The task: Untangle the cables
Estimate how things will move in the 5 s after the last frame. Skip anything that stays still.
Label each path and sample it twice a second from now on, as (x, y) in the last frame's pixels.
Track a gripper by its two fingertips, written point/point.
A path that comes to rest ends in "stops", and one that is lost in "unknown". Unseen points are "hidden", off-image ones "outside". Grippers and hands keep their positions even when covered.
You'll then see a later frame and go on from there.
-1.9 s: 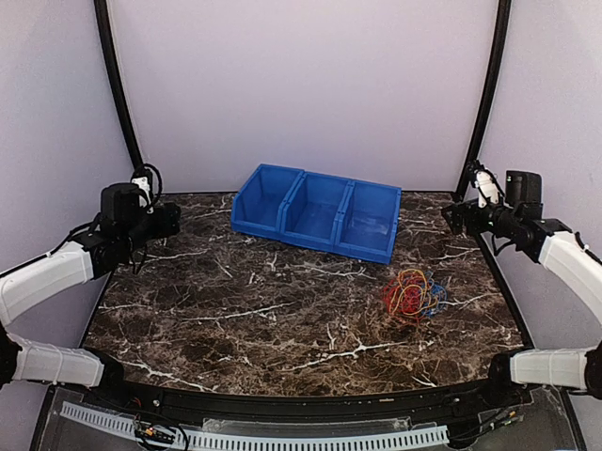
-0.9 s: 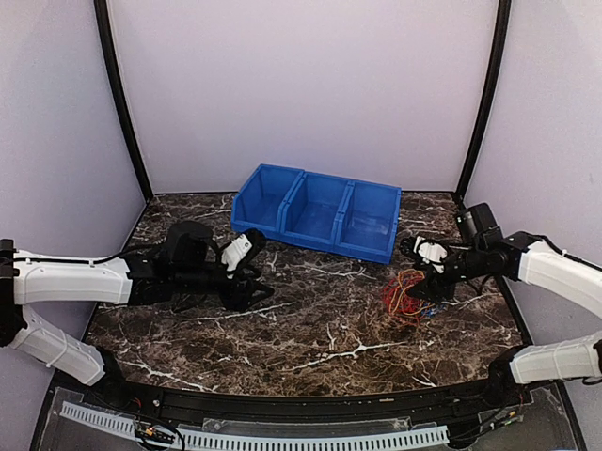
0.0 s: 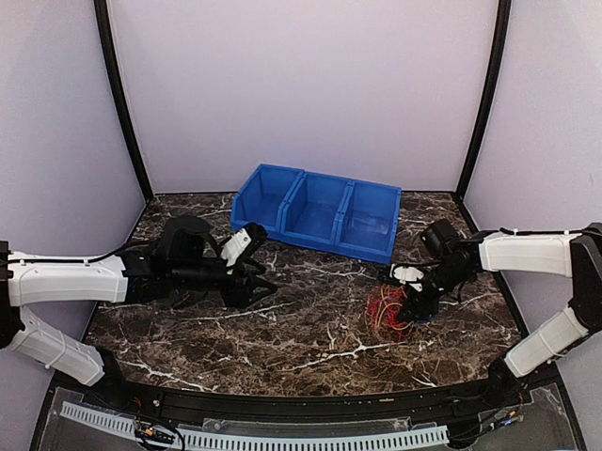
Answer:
yellow cable: (390, 310) (377, 316) (369, 319) (369, 319) (370, 320) (371, 317) (365, 304) (342, 306) (314, 299) (239, 229) (225, 206)
yellow cable: (394, 312) (380, 320) (371, 325) (371, 325) (371, 325) (372, 324) (370, 323) (368, 327) (364, 334) (358, 334) (386, 321)
red cables: (388, 309) (373, 322) (363, 330) (366, 330) (367, 330) (367, 330) (361, 331) (355, 330) (337, 335) (333, 333) (367, 316)
blue cables: (417, 308) (402, 317) (394, 322) (395, 321) (396, 321) (397, 321) (394, 323) (392, 330) (381, 339) (377, 341) (407, 324)
robot's left gripper: (265, 271)/(276, 290) (278, 274)/(289, 291) (334, 329)/(343, 345) (355, 325)/(364, 335) (360, 326)/(368, 336) (364, 331)/(364, 332) (358, 284)/(359, 285) (310, 287)/(311, 287) (287, 286)/(287, 286) (206, 193)/(206, 193) (131, 152)/(132, 152)
robot's right gripper: (398, 318)/(401, 301) (377, 326)/(375, 297) (401, 316)/(404, 293) (406, 298)/(412, 276) (407, 297)/(413, 274) (407, 297)/(413, 275) (385, 291)/(385, 264) (347, 331)/(341, 301) (339, 335)/(338, 320) (340, 329)/(339, 321) (367, 310)/(369, 300)

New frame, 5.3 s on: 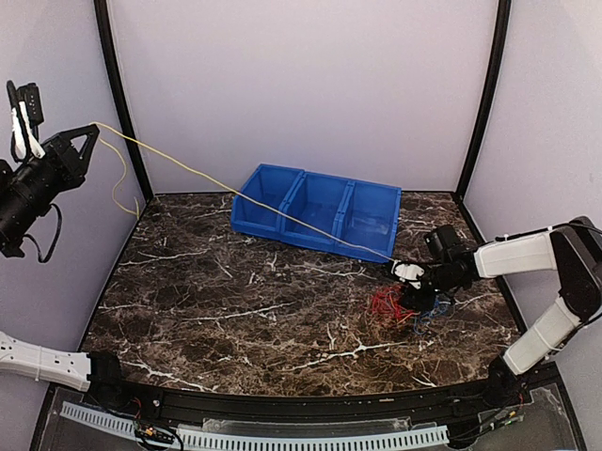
yellow cable: (218, 193) (230, 207) (263, 253) (294, 281) (307, 282) (319, 283) (304, 263) (253, 195) (150, 172) (223, 208) (227, 245)
yellow cable: (407, 311) (411, 309) (405, 309) (393, 309) (376, 308) (358, 307) (349, 309) (346, 312) (348, 315) (377, 314) (395, 308)
red cables: (391, 303) (400, 306) (396, 310) (387, 312) (375, 312) (364, 313) (358, 314) (358, 315) (359, 318) (387, 322) (407, 314)
blue cables: (429, 312) (433, 313) (425, 308) (406, 303) (377, 301) (349, 299) (335, 295) (331, 298) (328, 299) (357, 301) (389, 297)
robot's left gripper: (101, 129)/(101, 128) (118, 139)/(118, 139) (179, 174)/(180, 174) (230, 217)/(231, 217) (250, 239)/(250, 239) (291, 245)/(292, 245) (296, 235)/(296, 235) (177, 91)/(178, 91) (143, 58)/(143, 57) (194, 99)/(195, 99) (209, 144)/(210, 144)
robot's right gripper: (399, 304)/(403, 290) (416, 312)/(419, 289) (400, 302)/(400, 275) (368, 293)/(370, 274) (359, 265)/(359, 264) (353, 192)/(353, 192) (344, 246)/(344, 238) (346, 275)/(346, 257) (330, 309)/(331, 286) (363, 317)/(364, 306) (390, 288)/(394, 263)

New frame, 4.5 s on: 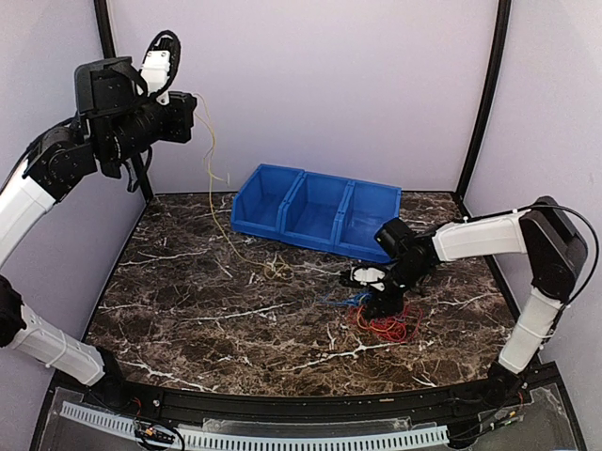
blue three-compartment bin: (317, 213) (317, 213) (317, 213) (316, 214) (310, 224) (297, 238) stops
yellow cable: (229, 210) (227, 248) (223, 255) (219, 248) (211, 212) (195, 170) (210, 157) (228, 172) (233, 195) (239, 216) (241, 234)
yellow cable: (379, 314) (396, 307) stops
red cables: (389, 322) (408, 313) stops
blue cables: (359, 301) (391, 297) (391, 295) (391, 294) (389, 294) stops
robot's left gripper: (195, 102)/(195, 102) (211, 152)/(212, 152) (210, 208)/(210, 208) (193, 197)/(193, 197) (177, 100)/(177, 100) (170, 40)/(171, 40) (201, 34)/(201, 34) (209, 60)/(209, 60) (232, 156)/(233, 156) (239, 179)/(239, 179) (233, 197)/(233, 197)
robot's right gripper: (367, 316)/(368, 305) (389, 284)/(392, 258) (358, 259)/(366, 239) (347, 260)/(353, 246) (346, 269)/(347, 264) (339, 285)/(339, 279) (347, 274)/(346, 250) (395, 279)/(400, 257) (406, 274)/(414, 253) stops

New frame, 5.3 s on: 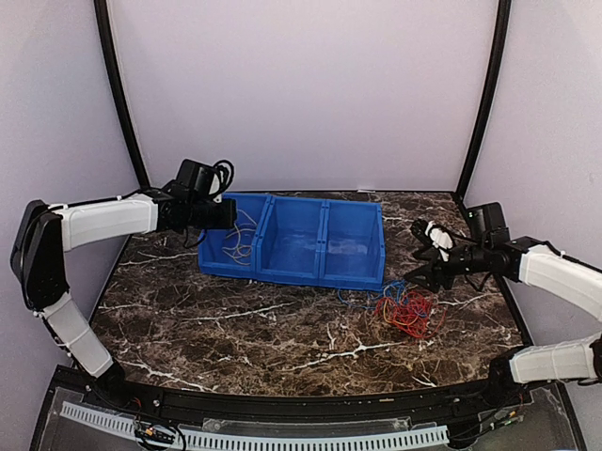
yellow cable: (397, 304) (397, 304) (397, 304) (397, 304) (397, 305) (389, 322) (377, 348) (378, 345) (378, 344) (378, 342) (380, 336)
red cables: (408, 313) (408, 313) (408, 313) (408, 313) (408, 314) (399, 330) (386, 357) (386, 355) (387, 355) (386, 355) (386, 350)
blue cables: (386, 296) (386, 296) (386, 296) (386, 296) (385, 296) (377, 310) (366, 333) (367, 330) stops
robot's left gripper: (234, 217)/(235, 217) (244, 214)/(249, 214) (225, 198)/(242, 197) (234, 230)/(247, 234) (274, 299)/(284, 308) (292, 306)/(303, 314) (293, 305)/(305, 313) (330, 333)/(341, 343) (339, 337)/(350, 345) (338, 336)/(349, 343) (357, 336)/(367, 353)
robot's right gripper: (406, 277)/(415, 256) (403, 284)/(411, 266) (406, 275)/(416, 255) (406, 270)/(414, 253) (409, 282)/(417, 264) (396, 336)/(395, 317) (400, 333)/(396, 308) (408, 322)/(408, 309) (400, 326)/(399, 312) (394, 325)/(394, 318) (391, 306)/(391, 306)

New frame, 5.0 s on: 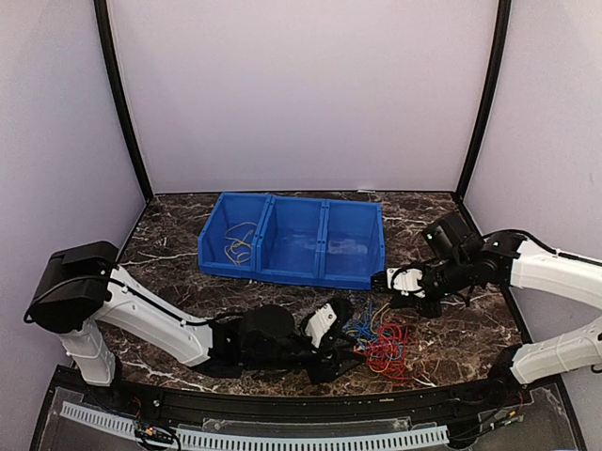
yellow cable: (379, 336) (385, 326) (387, 296) (382, 228) (374, 238) (369, 263) (372, 268) (378, 284) (378, 293) (384, 302) (378, 305)
blue cables: (365, 329) (375, 334) (382, 343) (380, 346) (378, 343) (373, 344) (365, 336) stops
robot's left gripper: (354, 338)/(364, 354) (375, 303)/(388, 320) (396, 324)/(399, 329) (392, 334)/(393, 336) (383, 337)/(388, 346) (380, 312)/(389, 326) (335, 275)/(350, 291) (311, 247)/(329, 265) (374, 269)/(389, 287) (382, 281)/(391, 293) (389, 286)/(390, 287)
robot's right gripper: (391, 306)/(391, 306) (395, 303)/(395, 303) (399, 274)/(399, 274) (431, 164)/(431, 164) (423, 198)/(423, 198) (417, 231)/(417, 231) (413, 242)/(413, 242) (410, 247)/(410, 247) (411, 259)/(411, 259) stops

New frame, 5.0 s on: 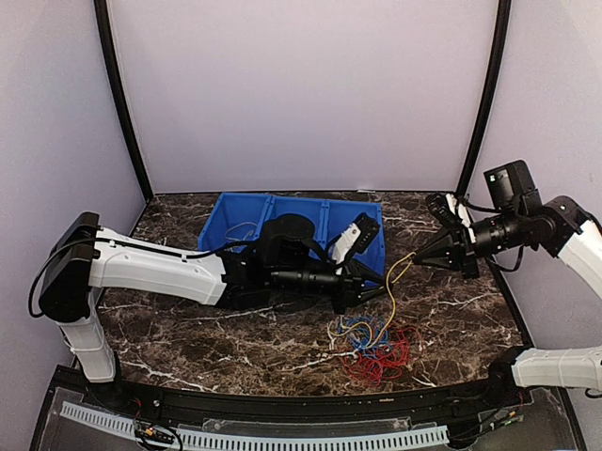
yellow cable: (378, 305) (322, 256) (248, 206) (236, 199) (245, 219) (243, 224) (235, 235) stops
robot's left gripper: (389, 286)/(390, 287) (323, 231)/(323, 231) (238, 172)/(239, 172) (226, 163)/(227, 163) (234, 190)/(235, 190) (219, 205)/(219, 205) (212, 206)/(213, 206) (214, 213)/(230, 206) (225, 193)/(246, 189) (299, 279)/(315, 291) (312, 307)/(332, 321)
robot's right gripper: (414, 260)/(413, 259) (417, 291)/(418, 269) (414, 289)/(418, 268) (416, 284)/(422, 264) (418, 282)/(424, 262) (418, 282)/(424, 261) (418, 282)/(424, 261) (418, 283)/(424, 262) (417, 283)/(424, 262) (416, 293)/(420, 276) (403, 332)/(402, 312)

